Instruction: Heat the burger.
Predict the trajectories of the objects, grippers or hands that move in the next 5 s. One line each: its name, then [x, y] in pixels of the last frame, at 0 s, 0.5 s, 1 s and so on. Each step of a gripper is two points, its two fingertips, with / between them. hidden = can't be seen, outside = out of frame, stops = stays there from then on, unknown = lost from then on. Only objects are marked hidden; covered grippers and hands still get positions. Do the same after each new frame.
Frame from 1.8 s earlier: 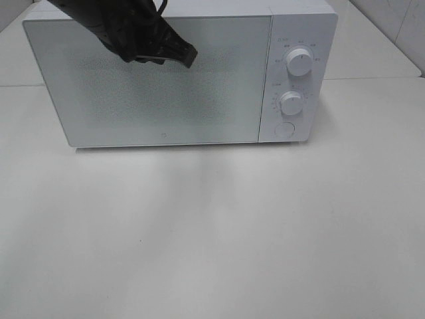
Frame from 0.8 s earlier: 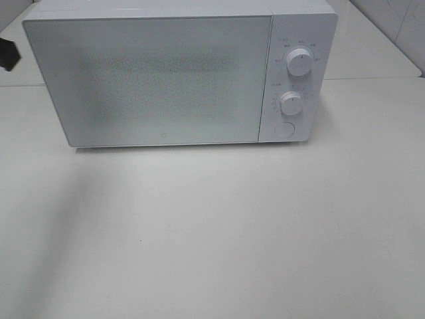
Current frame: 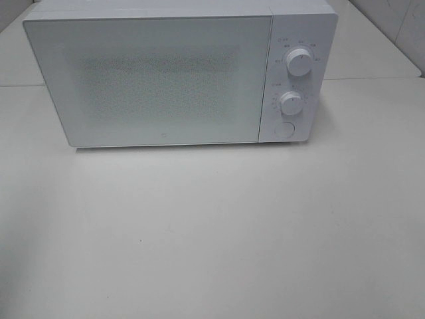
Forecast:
right gripper: outside outside outside outside outside outside outside [371, 77]/[396, 70] [324, 79]/[349, 74] [289, 99]/[317, 96] [273, 109]/[304, 107]

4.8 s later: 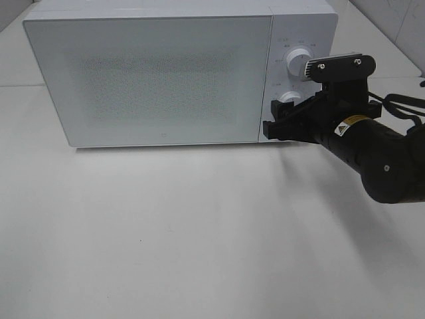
right gripper: [274, 108]/[303, 106] [273, 110]/[305, 108] [274, 111]/[305, 110] [280, 107]/[302, 106] [280, 106]/[301, 107] [284, 100]/[295, 112] [288, 95]/[291, 117] [290, 97]/[291, 124] [293, 98]/[291, 131] [277, 108]/[286, 136] [237, 117]/[265, 126]

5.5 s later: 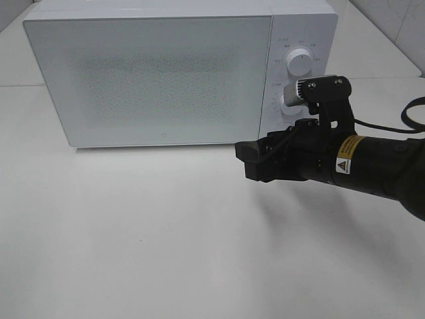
right gripper: [237, 150]/[269, 140] [297, 152]/[322, 144] [329, 157]/[369, 152] outside outside outside outside outside outside outside outside

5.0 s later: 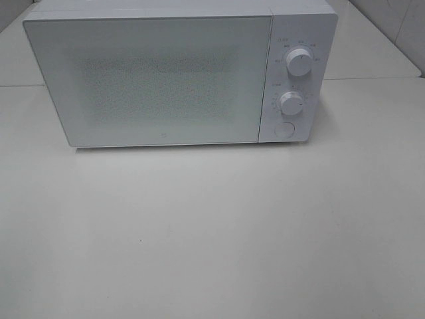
right gripper: outside outside outside outside [365, 89]/[370, 88] [303, 126]/[307, 125] [297, 135]/[301, 135] [283, 136]/[285, 139] [287, 134]/[289, 137] [282, 132]/[284, 135] [278, 130]/[280, 133]

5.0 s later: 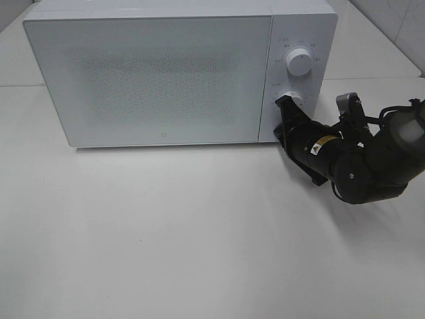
white microwave door: [156, 84] [156, 84] [156, 84] [156, 84] [156, 84] [151, 99] [124, 128] [96, 153] [94, 154] [91, 156] [90, 156]
right gripper: [278, 130]/[280, 133] [278, 131]/[280, 135] [278, 132]/[280, 135] [279, 127]/[281, 131] [278, 128]/[280, 132] [279, 128]/[281, 132] [285, 123]/[287, 127] [291, 121]/[293, 124] [293, 132]/[296, 134] [295, 143]/[299, 143] [285, 145]/[289, 144]

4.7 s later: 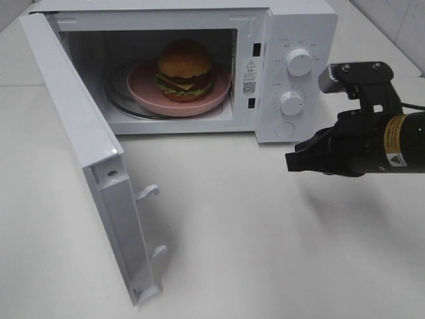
right gripper: [296, 148]/[300, 147] [281, 145]/[285, 144] [285, 148]/[289, 147] [312, 149]/[316, 148] [294, 149]/[298, 147] [276, 148]/[280, 146] [245, 156]/[250, 154] [195, 154]/[202, 149] [167, 133]/[175, 127] [166, 126]/[174, 117] [171, 124]/[177, 111]

